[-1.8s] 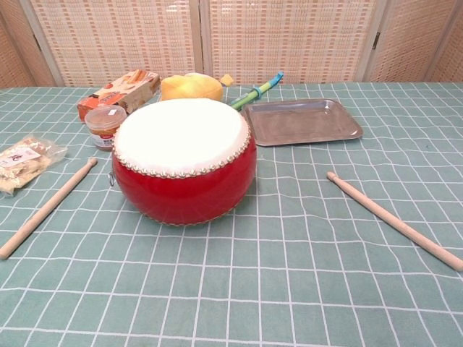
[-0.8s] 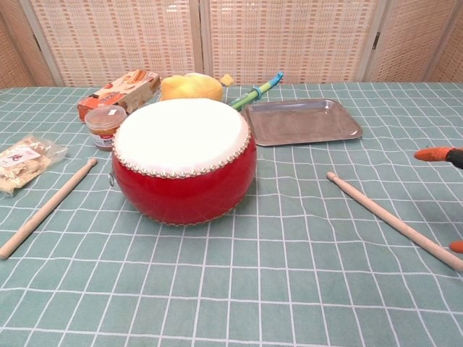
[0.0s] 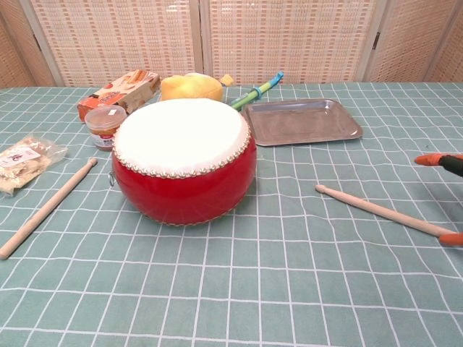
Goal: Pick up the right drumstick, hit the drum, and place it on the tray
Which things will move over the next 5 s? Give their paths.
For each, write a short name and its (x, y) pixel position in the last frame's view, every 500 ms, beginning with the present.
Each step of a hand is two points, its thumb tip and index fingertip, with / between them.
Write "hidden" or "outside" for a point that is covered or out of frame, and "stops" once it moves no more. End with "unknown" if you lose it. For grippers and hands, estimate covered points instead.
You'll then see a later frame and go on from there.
wooden drumstick: (393, 215) (407, 202) (407, 202) (407, 202) (394, 188) (372, 156) (365, 137) (372, 140) (376, 142) (386, 145) (403, 151)
five-fingered robot hand: (440, 239)/(416, 160) (438, 207)/(418, 155) (379, 197)/(373, 179) (359, 198)/(355, 184) (354, 181)/(354, 169) (352, 131)/(352, 121) (366, 100)/(361, 96) (373, 102)/(362, 97) (376, 113)/(360, 106) (378, 131)/(358, 125) (378, 141)/(358, 140)

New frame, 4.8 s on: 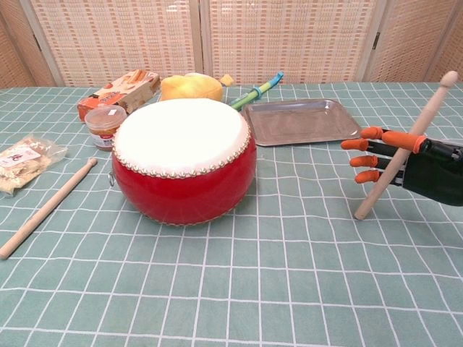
wooden drumstick: (404, 148) (400, 154) (384, 157) (366, 157) (361, 149) (365, 132) (347, 107) (292, 81) (259, 87) (252, 74) (263, 89)
five-fingered robot hand: (383, 137)/(362, 134) (369, 149)/(352, 149) (352, 155)/(339, 159) (333, 160)/(331, 167) (325, 158)/(343, 168) (329, 149)/(354, 158) (324, 131)/(342, 132) (290, 101)/(301, 96) (267, 99)/(277, 93) (258, 90)/(269, 84) (270, 98)/(280, 94)

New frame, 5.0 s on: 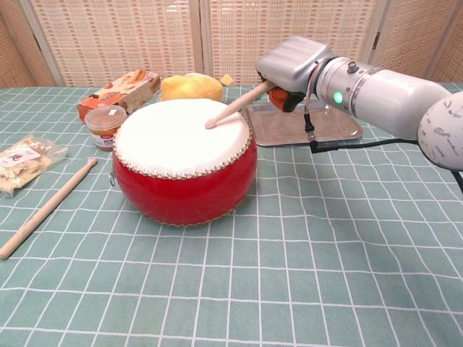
wooden drumstick: (263, 89) (258, 72) (249, 53) (255, 84) (255, 87) (257, 90) (278, 86) (308, 88) (309, 107) (303, 127) (299, 133)
five-fingered robot hand: (270, 98)/(280, 94) (265, 86)/(274, 80) (255, 68)/(266, 63) (264, 94)/(273, 89) (263, 98)/(271, 93) (265, 101)/(273, 96) (283, 100)/(291, 95) (310, 105)/(319, 99) (313, 120)/(319, 109) (312, 128)/(312, 107) (315, 122)/(311, 95)

